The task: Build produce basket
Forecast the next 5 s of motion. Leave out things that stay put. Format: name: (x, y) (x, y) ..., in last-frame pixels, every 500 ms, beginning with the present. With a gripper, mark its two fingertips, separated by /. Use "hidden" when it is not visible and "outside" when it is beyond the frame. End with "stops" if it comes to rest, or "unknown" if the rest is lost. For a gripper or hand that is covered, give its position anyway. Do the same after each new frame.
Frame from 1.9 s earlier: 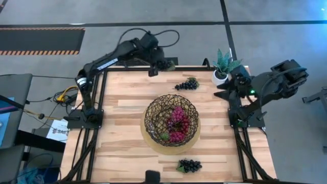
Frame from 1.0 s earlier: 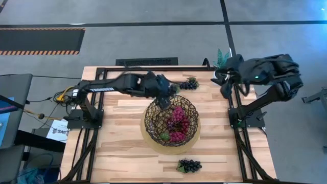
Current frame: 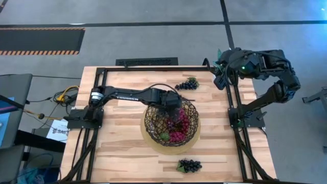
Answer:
robot's left gripper: (170, 107)/(170, 107) (171, 106)/(171, 106) (173, 107)/(174, 108) (176, 99)/(178, 103) (154, 73)/(157, 78) (142, 61)/(145, 66) (128, 49)/(132, 54) (116, 63)/(120, 67) (118, 66)/(123, 69) stops
robot's right gripper: (210, 72)/(216, 63) (210, 72)/(215, 63) (210, 72)/(215, 63) (210, 72)/(215, 63) (207, 71)/(212, 62) (213, 57)/(219, 50) (212, 57)/(218, 52) (192, 76)/(196, 73) (191, 78)/(196, 77) (190, 80)/(196, 79) (186, 84)/(191, 82)

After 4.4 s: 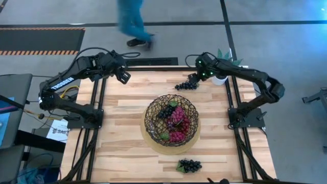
black grape bunch: (188, 84) (188, 84) (188, 85) (189, 84) (190, 84) (191, 84) (191, 82) (192, 75) (186, 85) (176, 105) (169, 122)
robot's right gripper: (191, 79)/(196, 78) (187, 84)/(192, 83) (187, 83)/(192, 81) (191, 84)/(197, 82) (191, 81)/(196, 78) (191, 85)/(196, 83) (194, 83)/(194, 83) (192, 66)/(193, 66) (195, 89)/(195, 89) (187, 113)/(187, 113) (171, 121)/(171, 121)

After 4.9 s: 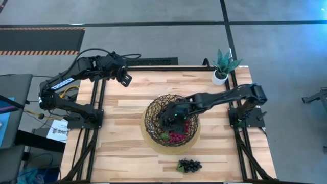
robot's left gripper: (122, 69)/(127, 72) (123, 72)/(127, 76) (125, 75)/(128, 79) (129, 82)/(131, 87) (146, 108)/(146, 114) (154, 117)/(155, 123) (145, 105)/(146, 111) (145, 106)/(146, 113) (143, 111)/(143, 117) stops
robot's right gripper: (171, 121)/(171, 121) (167, 122)/(167, 121) (166, 127)/(168, 122) (164, 118)/(166, 111) (185, 94)/(187, 87) (201, 121)/(202, 113) (201, 159)/(205, 153) (194, 173)/(199, 168) (185, 168)/(190, 163) (189, 173)/(194, 168) (188, 173)/(193, 168)

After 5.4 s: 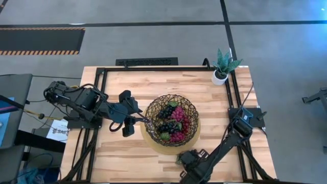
black grape bunch: (188, 159) (181, 159) (175, 154) (173, 129) (168, 126) (164, 125) (164, 133) (171, 165) (172, 172) stops
robot's left gripper: (142, 112)/(143, 119) (142, 112)/(143, 119) (143, 113)/(144, 119) (153, 133)/(150, 141) (161, 124)/(160, 131) (163, 112)/(163, 120) (170, 123)/(169, 129) (156, 122)/(154, 129) (137, 123)/(135, 130) stops
robot's right gripper: (190, 164)/(194, 160) (190, 158)/(190, 158) (183, 159)/(183, 159) (180, 130)/(180, 130) (173, 126)/(173, 126) (168, 130)/(168, 130) (167, 130)/(167, 130) (170, 128)/(170, 128) (181, 154)/(181, 154) (178, 179)/(179, 176) (177, 176)/(179, 171)

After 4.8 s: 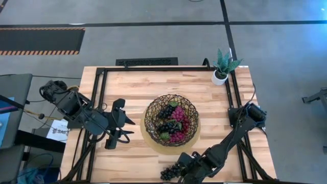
black grape bunch: (172, 172) (172, 172) (172, 172) (169, 174) (168, 174) (171, 163) (175, 145) (172, 125) (176, 122) (177, 123) (178, 125)
robot's left gripper: (135, 125)/(134, 132) (135, 123)/(135, 130) (136, 121)/(135, 128) (135, 120)/(135, 128) (136, 120)/(135, 128) (136, 120)/(135, 128) (140, 123)/(139, 131) (158, 122)/(158, 130) (173, 117)/(173, 125) (177, 119)/(176, 126) (179, 118)/(179, 126)
robot's right gripper: (180, 177)/(182, 173) (176, 173)/(179, 168) (176, 174)/(179, 169) outside/(177, 179) (174, 181)/(177, 177) (171, 182)/(171, 182) (173, 153)/(173, 153) (176, 128)/(176, 128) (181, 127)/(181, 127) (180, 128)/(180, 128) (180, 130)/(180, 130)

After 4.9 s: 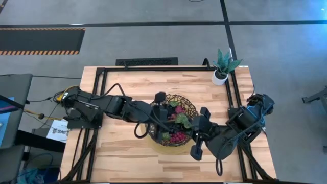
robot's left gripper: (179, 114)/(179, 122) (176, 131)/(174, 138) (178, 125)/(177, 132) (179, 125)/(178, 133) (181, 122)/(181, 129) (180, 126)/(180, 126) (165, 132)/(165, 134) (169, 125)/(169, 134) (179, 129)/(177, 140) (180, 127)/(179, 138) (180, 130)/(180, 131)
robot's right gripper: (180, 130)/(180, 130) (180, 130)/(180, 130) (178, 127)/(178, 127) (174, 123)/(174, 123) (173, 123)/(173, 123) (173, 124)/(173, 124) (173, 128)/(173, 128) (172, 131)/(172, 131) stops

